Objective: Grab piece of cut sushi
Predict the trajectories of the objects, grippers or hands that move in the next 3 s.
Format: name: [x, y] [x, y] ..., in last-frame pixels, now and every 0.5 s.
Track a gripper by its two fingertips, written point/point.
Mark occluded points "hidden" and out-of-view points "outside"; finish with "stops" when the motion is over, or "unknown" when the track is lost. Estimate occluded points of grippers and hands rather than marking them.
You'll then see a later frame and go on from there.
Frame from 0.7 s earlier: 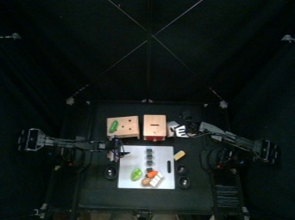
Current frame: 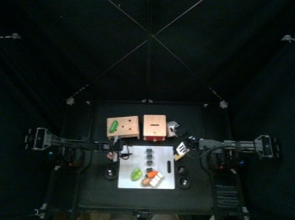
robot's left gripper: [133, 146]/[132, 156] [141, 146]/[141, 156] [146, 147]/[146, 157] [149, 147]/[149, 157] stops
robot's right gripper: [172, 150]/[177, 145] [167, 153]/[169, 144] [165, 153]/[167, 144] stops

